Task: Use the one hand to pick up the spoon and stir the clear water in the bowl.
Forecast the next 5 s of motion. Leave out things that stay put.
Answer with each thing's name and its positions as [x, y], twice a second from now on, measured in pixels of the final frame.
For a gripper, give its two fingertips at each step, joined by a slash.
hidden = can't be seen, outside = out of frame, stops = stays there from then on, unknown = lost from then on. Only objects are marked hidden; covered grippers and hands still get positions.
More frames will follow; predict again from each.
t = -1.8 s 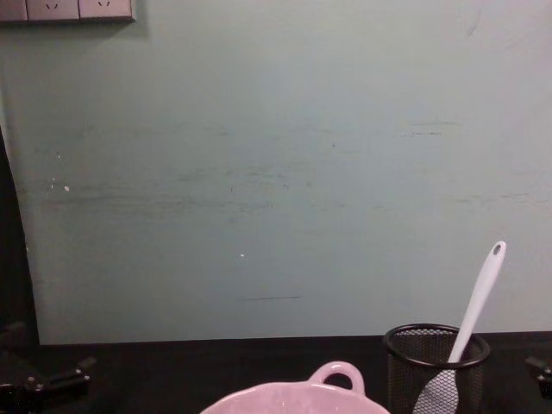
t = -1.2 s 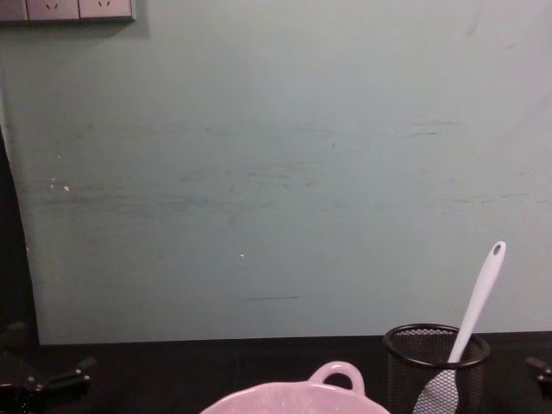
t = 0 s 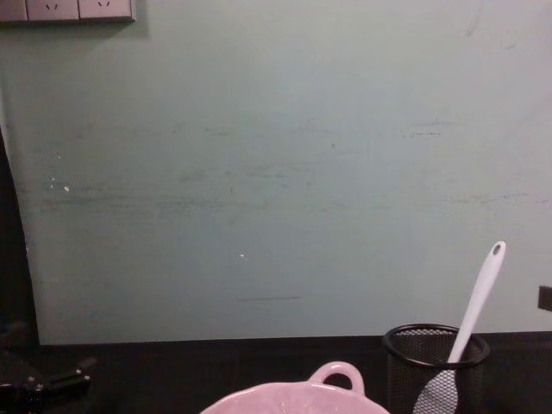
white silicone spatula: [461, 338] [461, 338] [461, 338] [461, 338] [461, 338] [461, 338] [459, 336] [457, 317] [433, 287] [394, 257] [355, 227]
robot's right gripper: [546, 297]/outside [505, 263]/outside [465, 256]/[515, 286] [446, 254]/[497, 281] [448, 254]/[498, 281] [457, 259]/[487, 276] [472, 266]/[479, 270] [473, 260]/[480, 264] [463, 162]/[470, 163] [425, 61]/[431, 64] [359, 133]/[365, 135]

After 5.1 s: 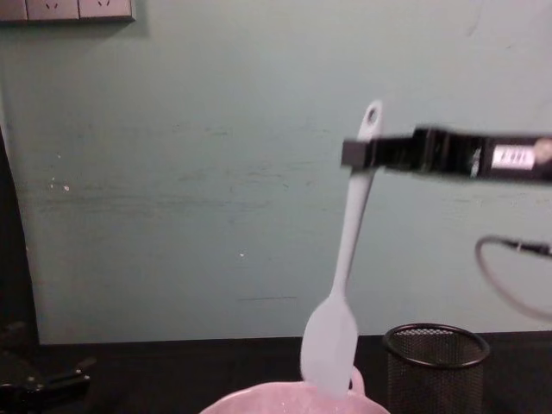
white silicone spatula: [345, 250] [297, 326] [249, 361] [268, 341] [299, 349] [311, 360] [257, 370] [243, 342] [291, 324] [323, 353] [281, 369]
robot's right gripper: [348, 156]/[354, 157] [295, 235]/[302, 233] [245, 277]/[252, 274] [255, 262]/[263, 259] [297, 263]/[305, 259] [297, 279]/[304, 275] [236, 291]/[244, 287] [231, 253]/[239, 251] [272, 246]/[280, 243] [298, 266]/[305, 263] [259, 270]/[266, 268]

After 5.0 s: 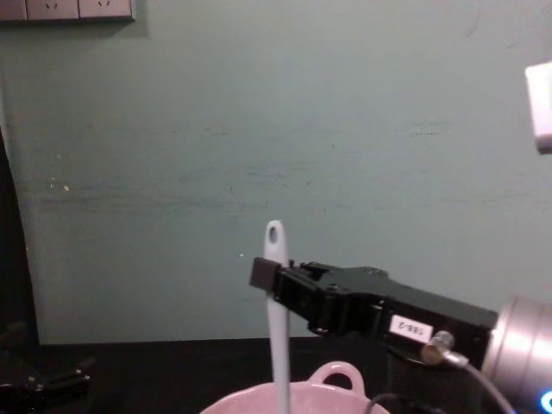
white silicone spatula: [281, 369] [263, 341] [263, 330] [291, 345] [318, 361] [267, 370] [258, 351] [296, 327] [326, 342] [295, 375] [293, 355]
robot's right gripper: [259, 270]/[266, 268] [229, 255]/[237, 254] [263, 232]/[271, 231] [312, 232]/[320, 230] [303, 268]/[311, 265] [255, 270]/[263, 268] [248, 264]/[256, 262] [286, 245]/[294, 243] [315, 256]/[323, 253] [282, 273]/[290, 271] [245, 264]/[254, 262]

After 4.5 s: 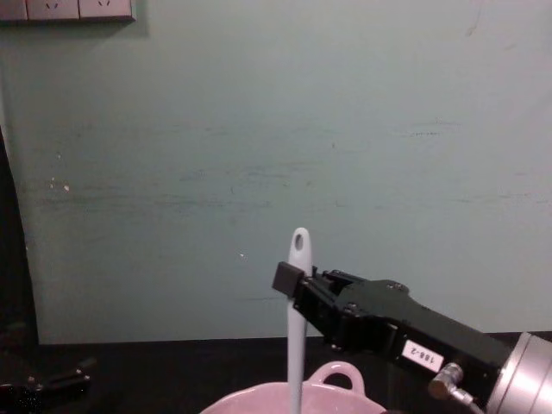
white silicone spatula: [295, 375] [293, 355] [292, 335] [310, 325] [317, 353] [286, 364] [283, 350] [298, 329] [317, 287] [359, 240] [402, 205]
robot's right gripper: [282, 273]/[290, 271] [245, 264]/[254, 262] [255, 255]/[264, 253] [306, 239]/[314, 237] [313, 260]/[321, 259] [273, 270]/[282, 269] [273, 261]/[281, 260] [293, 245]/[301, 245] [314, 196]/[321, 196] [354, 149]/[361, 152] [421, 114]/[428, 119]

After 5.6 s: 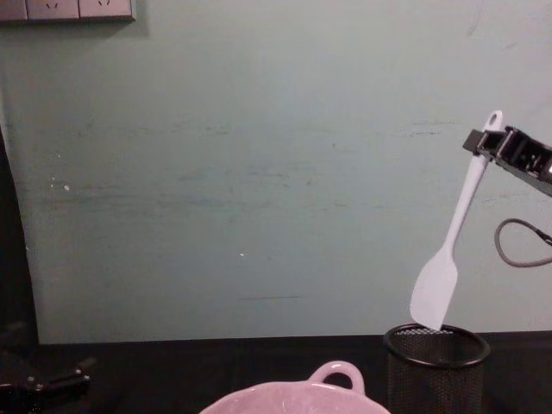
white silicone spatula: [457, 221] [454, 277] [450, 316] [456, 322] [463, 332] [461, 339] stops
robot's right gripper: [474, 141]/[480, 145] [466, 202]/[472, 206] [463, 241]/[470, 245] [470, 247]/[476, 251] [474, 260]/[480, 264] [472, 268]/[478, 272] [464, 266]/[480, 276] [454, 254]/[495, 276] [485, 235]/[542, 255] [538, 241]/outside outside

